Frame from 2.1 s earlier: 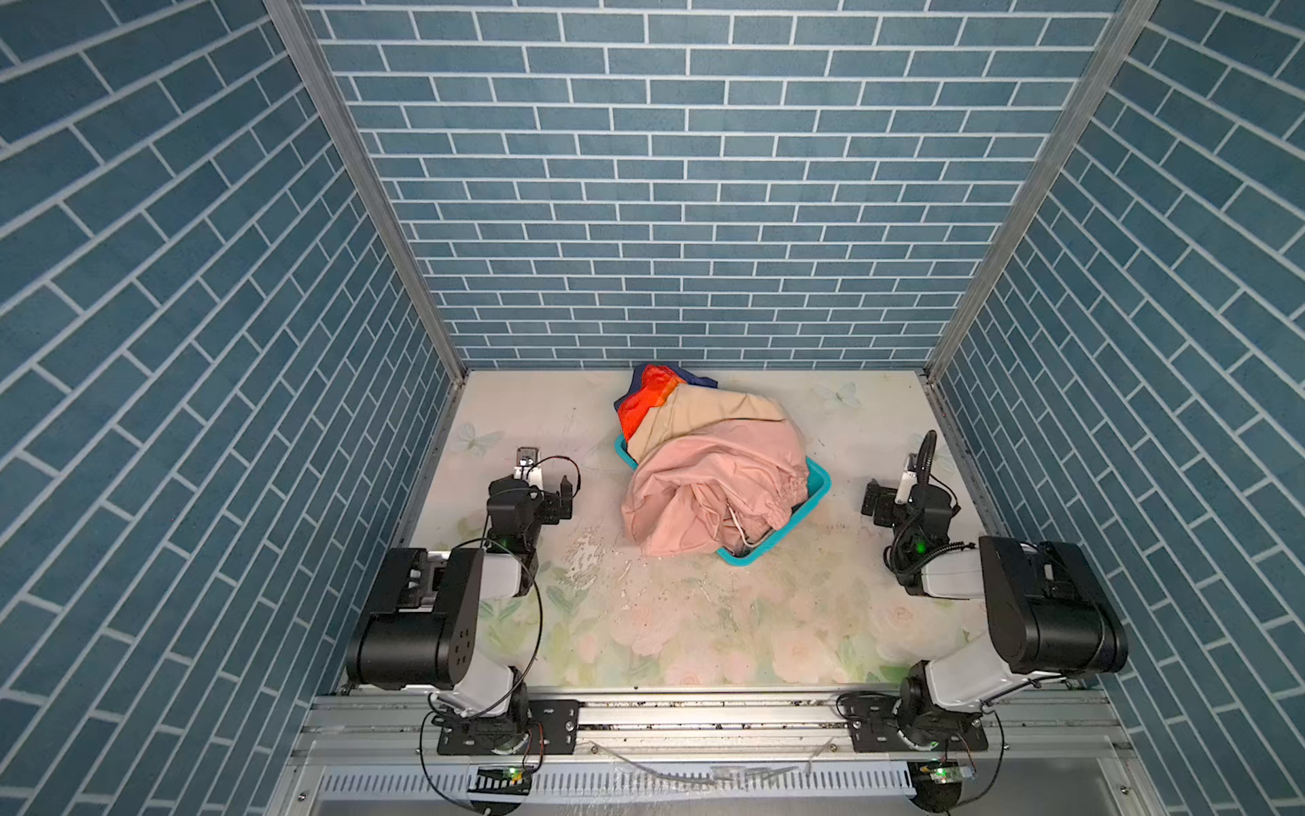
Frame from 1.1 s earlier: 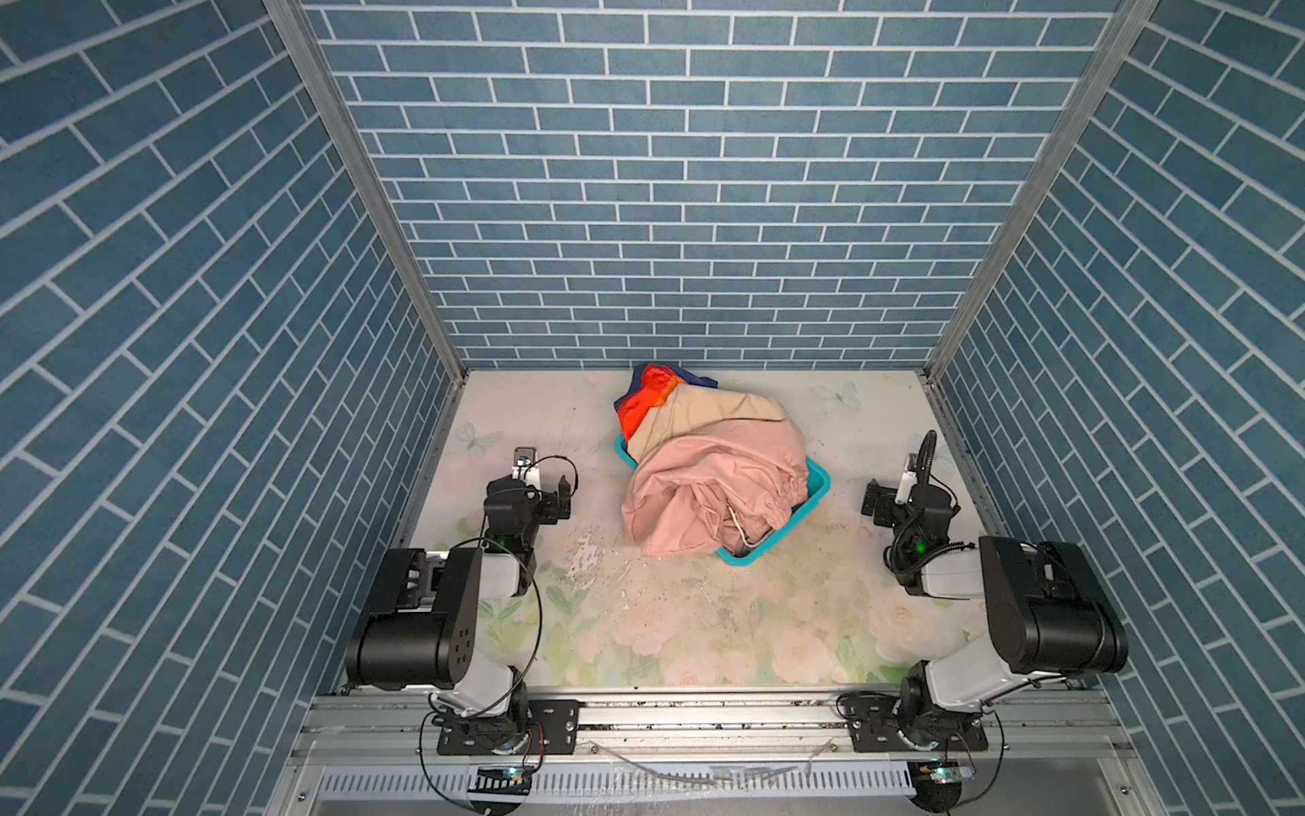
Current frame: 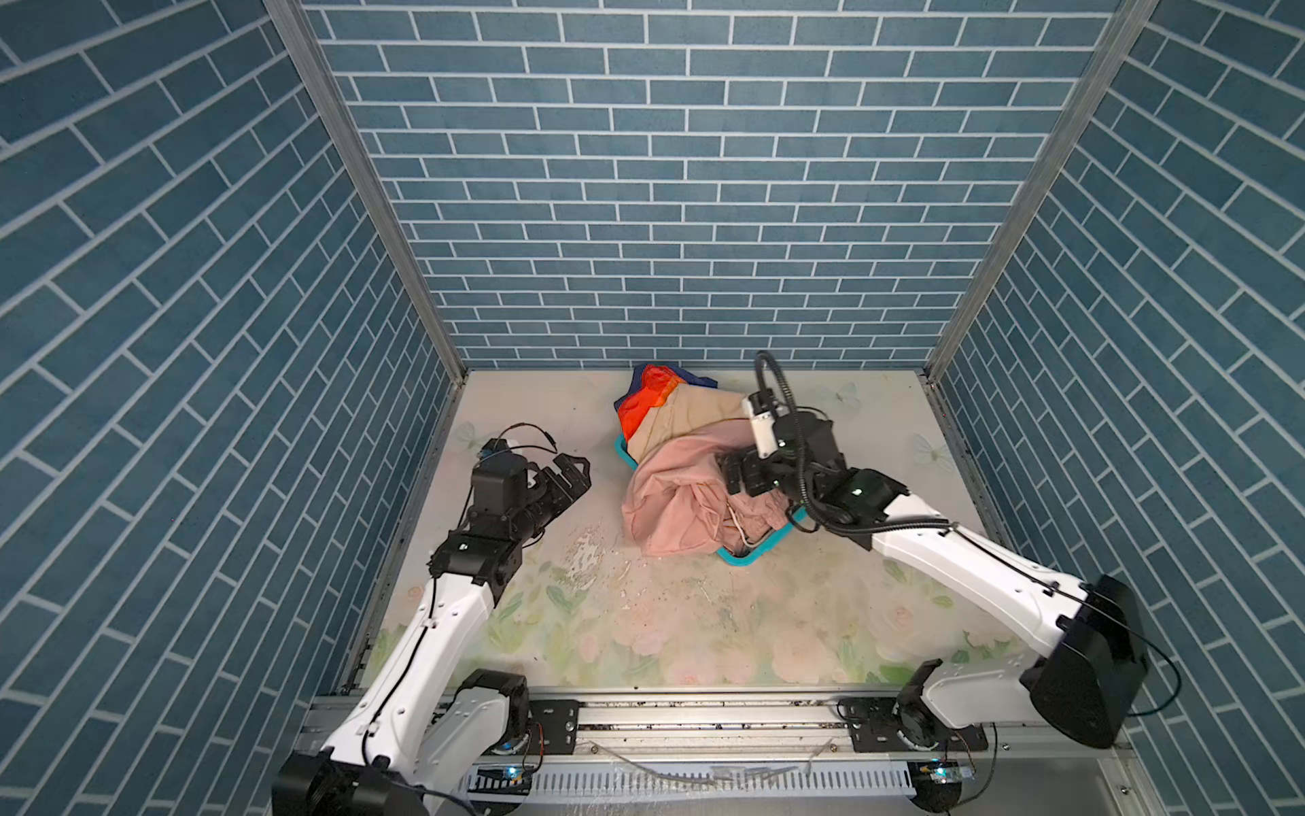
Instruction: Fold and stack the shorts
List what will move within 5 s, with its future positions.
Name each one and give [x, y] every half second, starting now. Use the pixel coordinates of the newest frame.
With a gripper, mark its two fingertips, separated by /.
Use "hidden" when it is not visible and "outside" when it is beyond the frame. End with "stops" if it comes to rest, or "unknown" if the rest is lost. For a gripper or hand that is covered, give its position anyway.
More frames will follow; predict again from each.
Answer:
pink shorts: [714, 486] [714, 486] [720, 481] [865, 443] [899, 445] [889, 443] [887, 442] [885, 441] [872, 419] [706, 435] [665, 441]
teal basket: [722, 473] [722, 473] [728, 471] [862, 441] [907, 441] stops
beige shorts: [714, 445] [714, 445] [720, 443] [873, 416] [918, 420] stops
orange and navy shorts: [657, 400] [657, 400] [663, 396] [830, 355] [873, 357] stops
robot's left gripper: [552, 495]/[587, 463] [559, 528]/[592, 494] [562, 533]/[596, 499] [618, 505]/[659, 485] [676, 485]/[722, 475] [687, 473]/[735, 467] [708, 414]/[760, 414] [716, 432]/[766, 436] [699, 411]/[751, 421] [568, 401]/[615, 379] [597, 452]/[636, 428]
robot's right gripper: [718, 456]/[767, 438] [653, 534]/[686, 504] [676, 507]/[683, 502] [801, 448]/[809, 445] [840, 447]/[848, 445] [823, 442]/[868, 435] [917, 426]/[971, 445] [934, 461]/[935, 462] [916, 384]/[918, 385] [721, 333]/[735, 333] [723, 467]/[769, 468]

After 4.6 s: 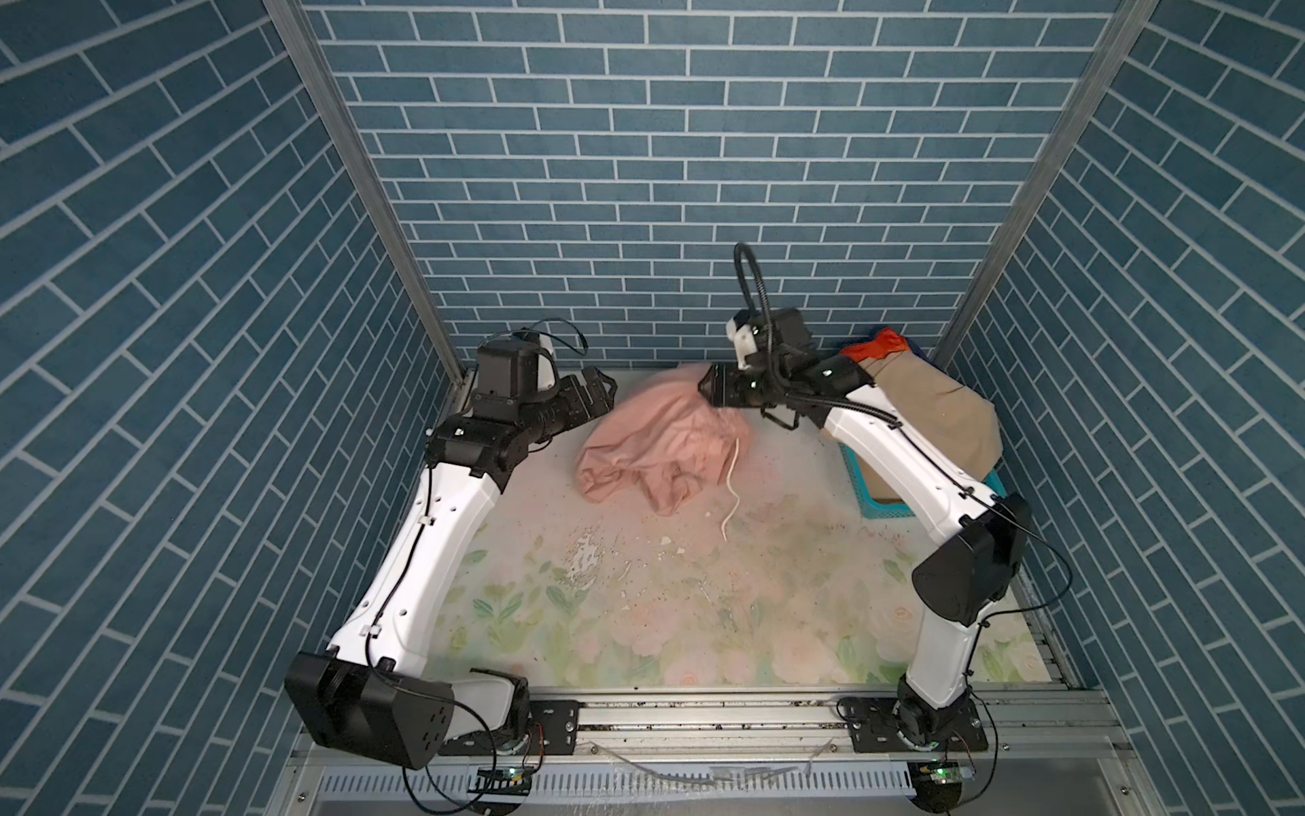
pink shorts: [665, 441] [665, 441] [665, 441] [670, 442] [694, 452] [718, 457] [732, 454] [733, 454] [718, 452] [702, 449] [683, 452]
robot's left gripper: [570, 406]/[616, 384] [600, 459]/[638, 435] [600, 473]/[638, 447] [617, 472]/[655, 448] [577, 442]/[610, 412] [601, 467]/[634, 437] [689, 496]/[732, 483] [696, 490]/[737, 495] [715, 490]/[723, 492] [649, 418]/[651, 418] [587, 411]/[590, 412]
robot's right gripper: [699, 385]/[727, 386] [721, 475]/[765, 479] [679, 494]/[700, 500] [773, 391]/[775, 392] [643, 383]/[645, 383] [715, 452]/[753, 454] [802, 488]/[844, 506] [800, 491]/[837, 512] [802, 492]/[838, 515] [804, 483]/[840, 507] [758, 482]/[793, 508]

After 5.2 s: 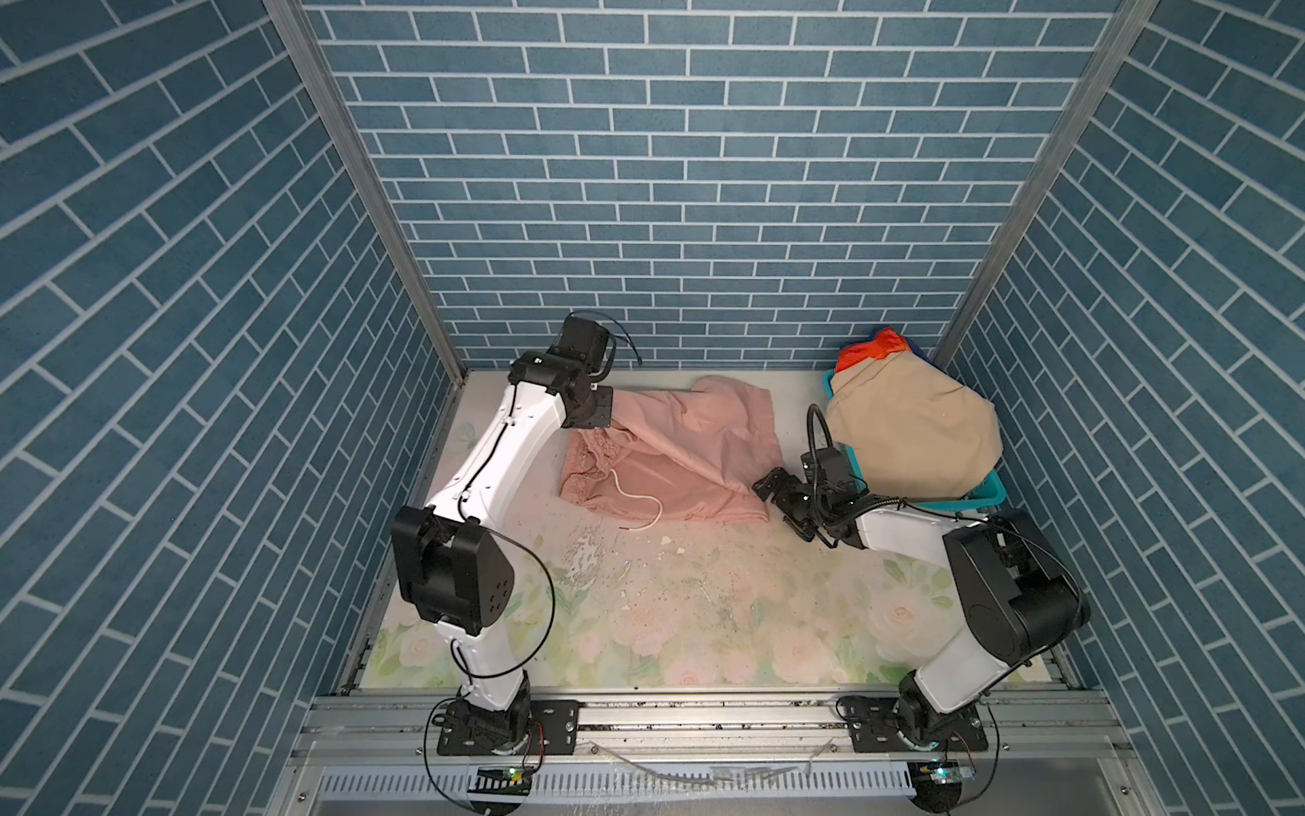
pink shorts: [675, 453] [672, 453] [663, 446] [684, 396] [719, 365] [705, 469] [691, 473] [680, 484] [670, 506] [679, 509] [702, 492]
robot's left gripper: [586, 415]/[588, 415] [587, 416]/[590, 416] [557, 415]/[559, 415] [567, 319]/[569, 318] [529, 258]/[532, 257] [569, 335]/[571, 334] [585, 375]/[587, 374] [545, 398]/[547, 397] [538, 482]/[543, 478] [545, 490]/[550, 486] [587, 500]/[595, 495]
robot's right gripper: [755, 487]/[785, 517] [762, 481]/[766, 488] [781, 411]/[782, 412] [854, 283]/[856, 284] [1010, 220]/[1012, 220] [833, 283]/[834, 283] [802, 325]/[803, 326] [766, 431]/[767, 432] [732, 560]/[733, 561] [744, 561]/[745, 561] [790, 493]/[792, 494]

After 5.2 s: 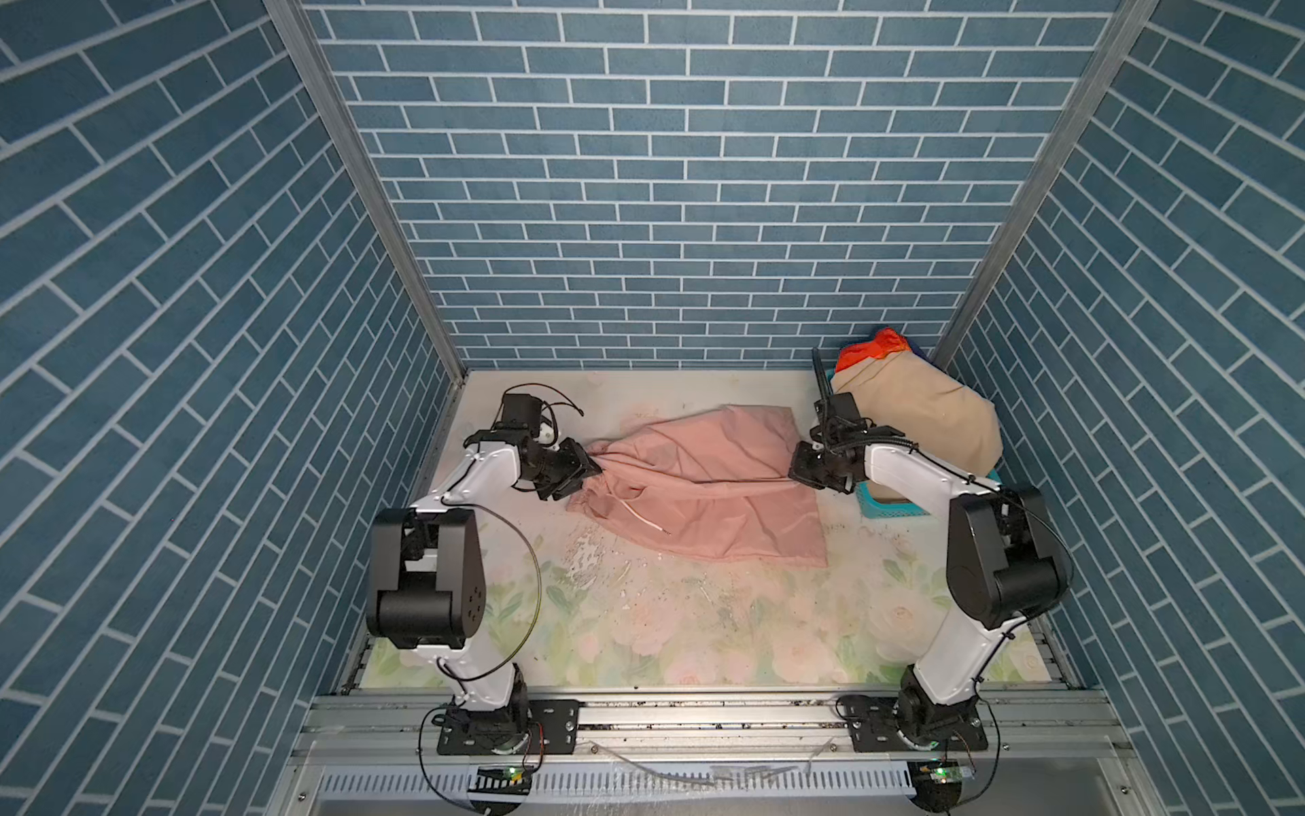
pink shorts: [712, 483] [712, 483] [712, 483] [713, 483] [712, 483] [705, 478] [705, 486] [705, 486] [705, 486] [701, 488] [684, 487]
robot's left gripper: [585, 484]/[601, 471] [604, 495]/[615, 452] [609, 544]/[610, 494] [608, 530]/[608, 501] [607, 480]/[607, 478] [601, 406]/[602, 405] [581, 495]/[582, 493] [572, 494]/[583, 481] [531, 458]/[568, 429] [618, 468]/[649, 440] [585, 474]/[613, 444]
robot's right gripper: [796, 476]/[797, 476] [816, 475]/[817, 475] [821, 474]/[823, 475] [824, 471]/[825, 472] [828, 465]/[829, 466] [830, 424]/[831, 425] [793, 561]/[795, 562] [792, 557]/[810, 567] [805, 536]/[840, 555] [787, 524]/[824, 544] [776, 505]/[797, 516]

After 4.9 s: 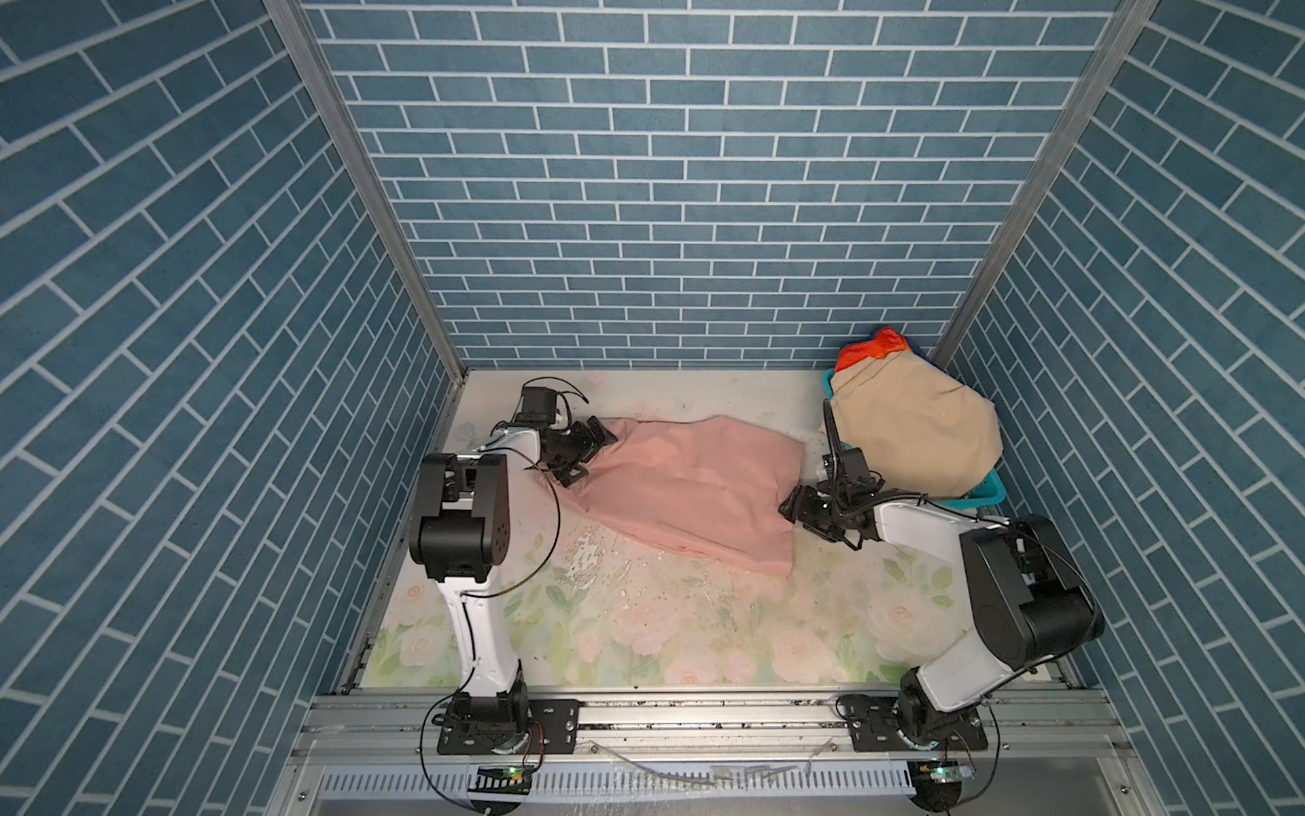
robot's left gripper: [587, 472]/[615, 441] [586, 492]/[611, 459] [571, 465]/[606, 438] [619, 458]/[650, 431] [572, 475]/[599, 443] [566, 473]/[590, 441] [503, 440]/[548, 419] [523, 501]/[561, 480] [528, 505]/[561, 490] [556, 500]/[561, 499] [574, 466]/[579, 466]
robot's right gripper: [780, 510]/[804, 524] [774, 488]/[776, 489] [783, 458]/[812, 471] [689, 419]/[719, 435] [638, 419]/[659, 439] [698, 398]/[713, 421] [729, 375]/[746, 396] [726, 455]/[751, 472] [723, 479]/[747, 496] [726, 479]/[751, 495] [689, 490]/[719, 503]

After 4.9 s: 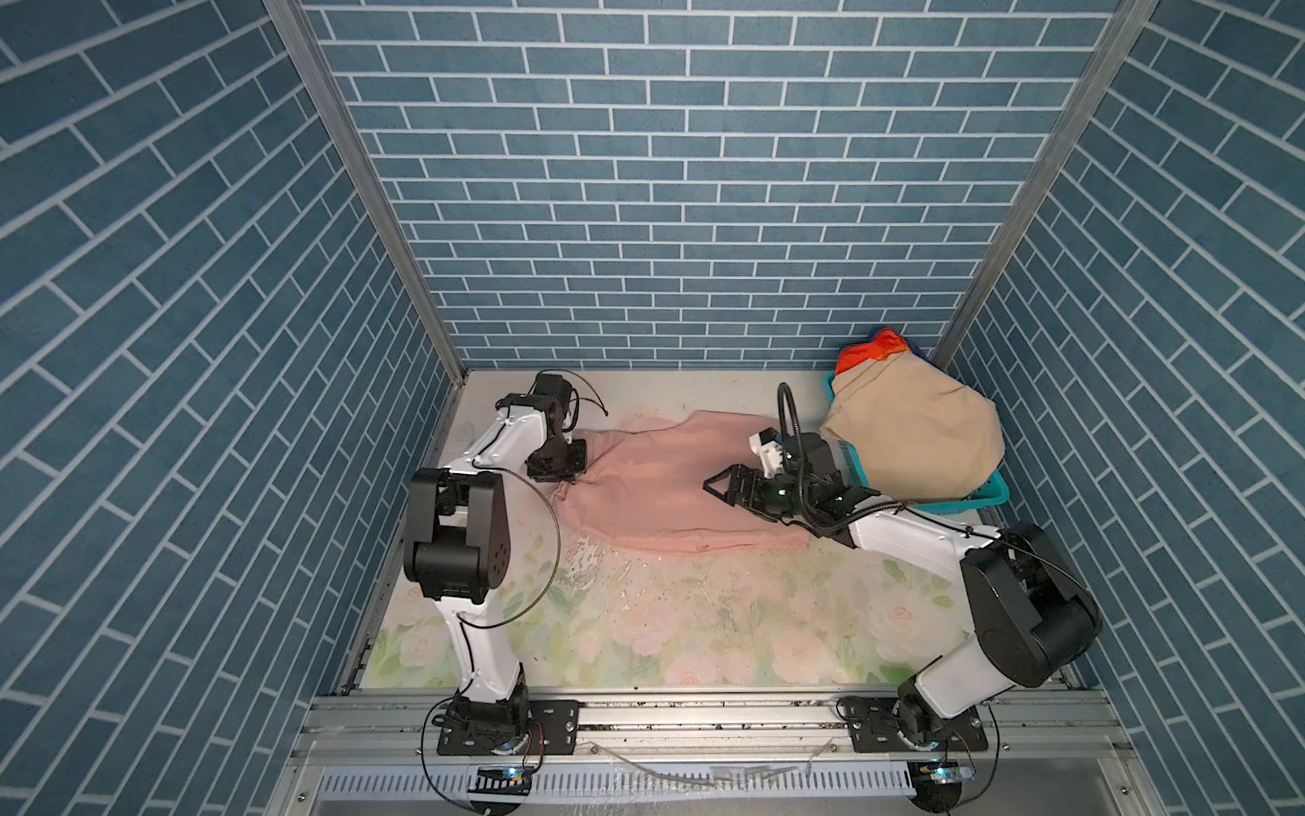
pink shorts: [683, 483] [685, 479] [687, 479] [691, 481] [698, 481] [709, 483] [720, 485] stops
robot's left gripper: [569, 480]/[574, 479] [582, 462]/[587, 461] [586, 459]/[591, 458] [605, 438]/[610, 438] [616, 442]/[621, 442] [633, 441]/[638, 441] [684, 446]/[689, 446] [723, 474]/[732, 473] [705, 432]/[749, 418] [666, 451]/[703, 428] [669, 449]/[704, 426]
robot's right gripper: [705, 485]/[734, 499] [645, 524]/[680, 534] [645, 521]/[684, 528] [660, 395]/[691, 416] [638, 399]/[662, 425] [680, 390]/[699, 421] [755, 403]/[777, 432] [779, 448]/[803, 475] [773, 484]/[809, 500] [732, 506]/[778, 501] [739, 501]/[761, 497]

